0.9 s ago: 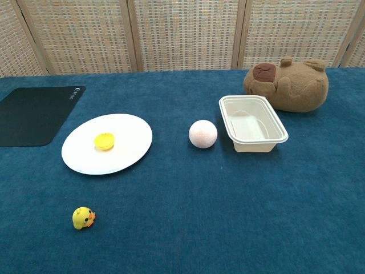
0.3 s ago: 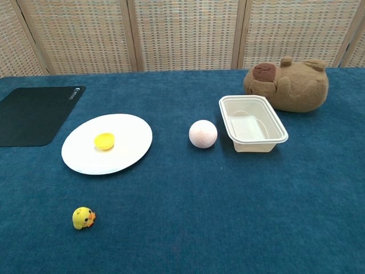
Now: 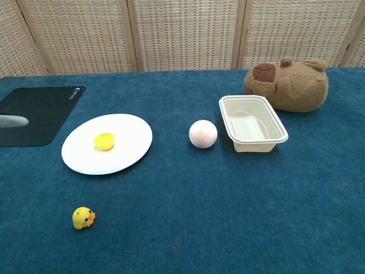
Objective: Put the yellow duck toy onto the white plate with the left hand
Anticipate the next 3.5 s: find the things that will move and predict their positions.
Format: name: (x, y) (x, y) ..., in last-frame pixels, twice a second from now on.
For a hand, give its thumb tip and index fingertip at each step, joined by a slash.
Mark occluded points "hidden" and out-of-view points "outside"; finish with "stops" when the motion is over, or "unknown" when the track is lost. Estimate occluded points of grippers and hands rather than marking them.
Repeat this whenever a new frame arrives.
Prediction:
yellow duck toy: (83, 218) (83, 218) (83, 218) (85, 216) (87, 184) (91, 133) (100, 133) (103, 138)
left robot hand: (0, 177)/(27, 122) (34, 227)/(77, 190) (64, 225)/(95, 201) (74, 226)/(96, 208) (80, 193)/(95, 178) (87, 140)/(98, 127) (98, 140)/(110, 125) (100, 147)/(124, 118)

